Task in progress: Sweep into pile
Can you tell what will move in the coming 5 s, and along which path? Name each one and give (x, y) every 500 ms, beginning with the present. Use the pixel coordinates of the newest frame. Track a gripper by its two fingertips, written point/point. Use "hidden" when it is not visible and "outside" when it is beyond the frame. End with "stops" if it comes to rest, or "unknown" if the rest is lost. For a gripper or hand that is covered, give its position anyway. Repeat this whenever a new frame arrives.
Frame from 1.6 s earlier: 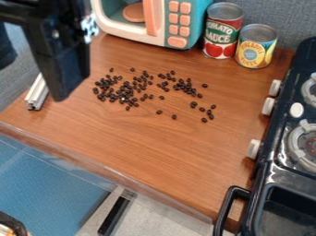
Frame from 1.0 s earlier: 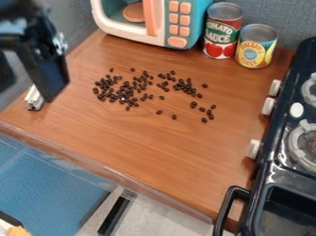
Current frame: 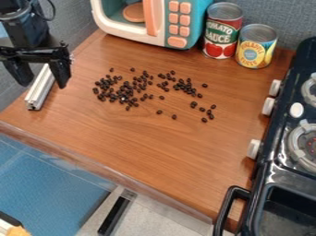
silver aluminum bar: (45, 84) (45, 84) (45, 84) (45, 84) (45, 84) (46, 84) (48, 83) (51, 84) (66, 83) (89, 86) (107, 89)
black robot gripper: (26, 86)/(62, 88) (22, 88)/(57, 89) (18, 90)/(51, 91) (20, 92)/(52, 92) (27, 91)/(58, 91) (35, 87)/(60, 88) (40, 85)/(58, 86) (43, 85)/(61, 87) (57, 84)/(75, 86) (81, 87)/(98, 90) (99, 89)/(117, 92)

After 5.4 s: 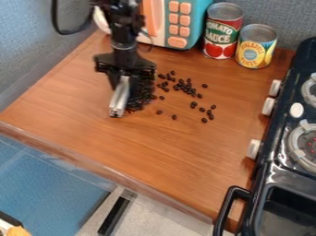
silver aluminum bar: (123, 91) (146, 96) (157, 102) (147, 103) (119, 93) (84, 75) (66, 62) (72, 69) (88, 75) (110, 79) (133, 83)
black beans: (159, 92) (172, 97) (183, 101) (186, 103) stops
black robot gripper: (115, 91)/(133, 94) (137, 97)/(155, 99) (148, 103)/(167, 105) (138, 106)/(158, 109) (109, 98)/(129, 101) (76, 77)/(95, 82) (59, 59)/(75, 68) (66, 66)/(80, 75) (82, 72)/(95, 81) (104, 76)/(117, 85) (126, 80)/(139, 88)

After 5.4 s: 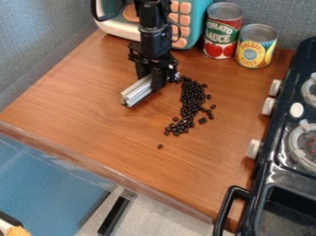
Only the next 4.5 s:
silver aluminum bar: (151, 86) (139, 72) (126, 64) (125, 70) (131, 77) (153, 86) (164, 92) (139, 93) (114, 94) (89, 96)
black robot gripper: (143, 83)/(157, 91) (131, 69)/(146, 77) (118, 62)/(134, 71) (117, 69)/(132, 77) (123, 77)/(137, 85) (144, 86)/(159, 94) (156, 91)/(170, 99) (130, 93)/(146, 99) (104, 95)/(122, 98) (78, 96)/(99, 98)

